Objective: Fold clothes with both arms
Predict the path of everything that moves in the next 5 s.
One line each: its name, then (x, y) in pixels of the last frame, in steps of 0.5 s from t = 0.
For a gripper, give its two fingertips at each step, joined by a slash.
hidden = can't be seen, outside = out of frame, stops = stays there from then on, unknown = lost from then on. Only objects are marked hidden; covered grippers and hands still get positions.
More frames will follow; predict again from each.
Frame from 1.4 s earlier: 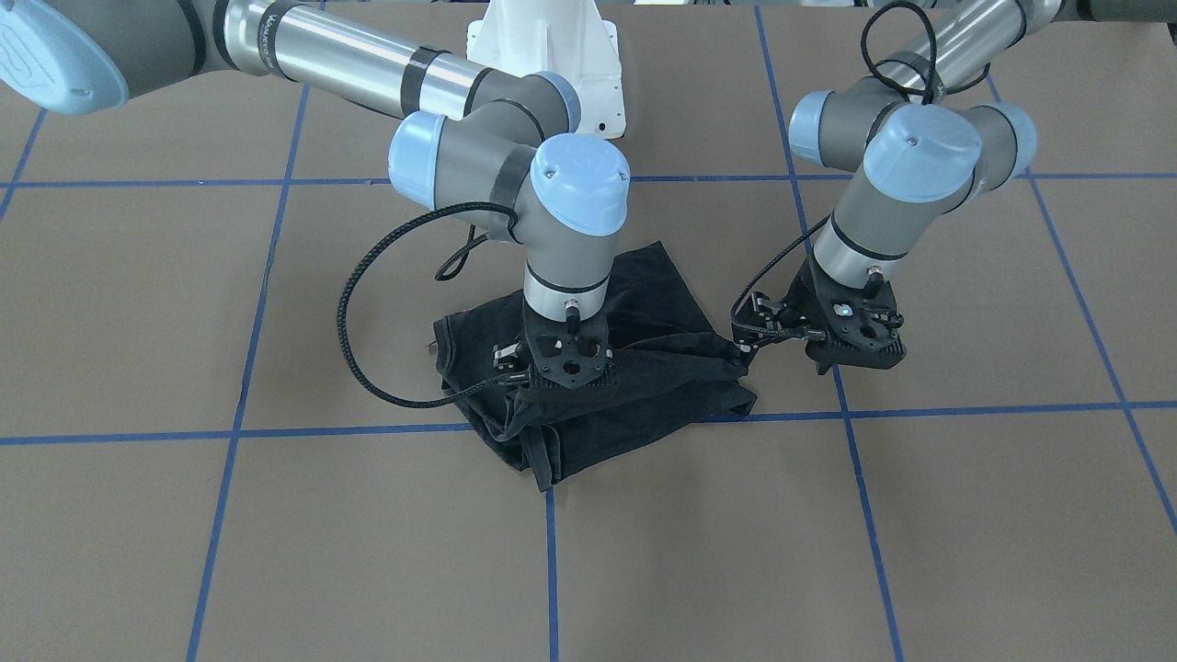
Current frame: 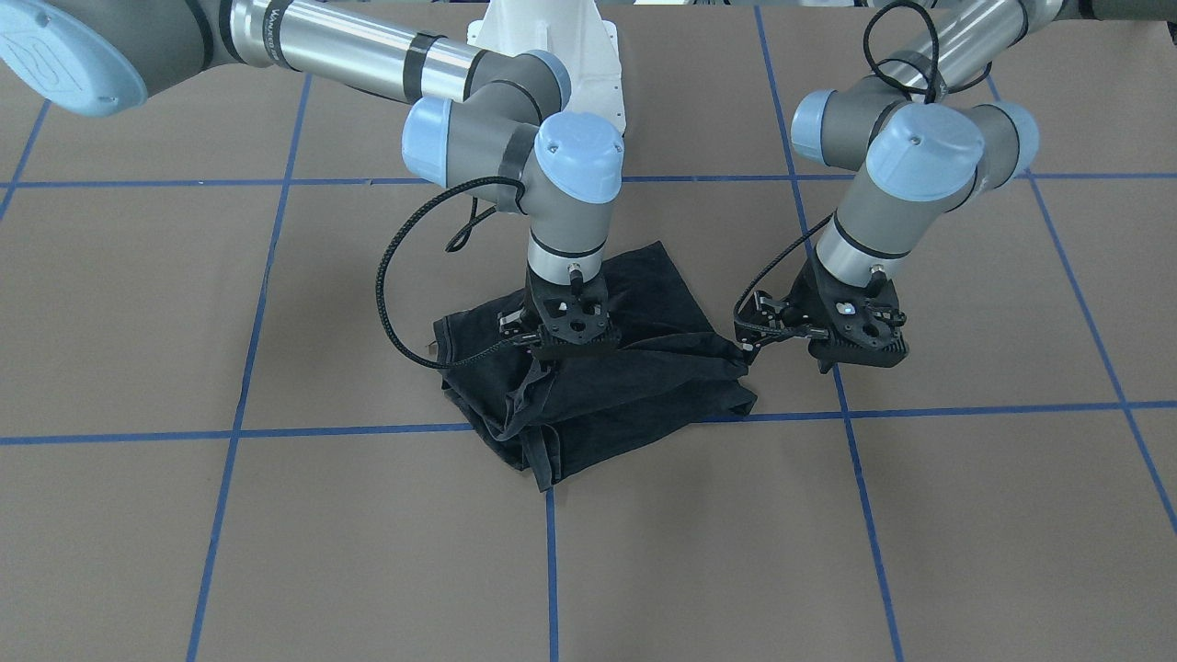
robot's left gripper: (818, 369)/(749, 360) (818, 367)/(749, 358) (818, 367)/(749, 358) (817, 365)/(748, 356) (817, 364)/(747, 355) (812, 360)/(743, 350) (824, 362)/(754, 350) (945, 367)/(866, 350) outside/(1086, 342) outside outside
robot's right gripper: (554, 365)/(541, 367) (533, 358)/(531, 358) (523, 381)/(522, 381) (523, 455)/(522, 455) (511, 503)/(509, 503) (517, 520)/(480, 521) (474, 533)/(391, 539) (294, 493)/(207, 510) (73, 408)/outside outside outside

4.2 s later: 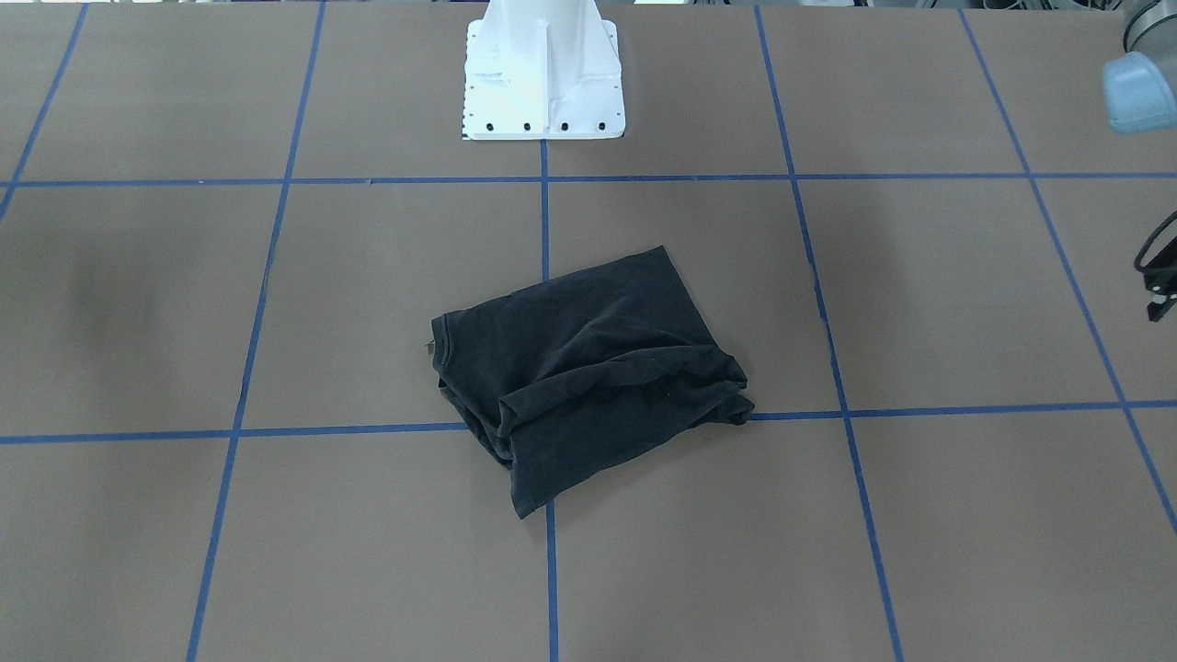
robot's left gripper: outside/(1157, 316) outside outside outside stops

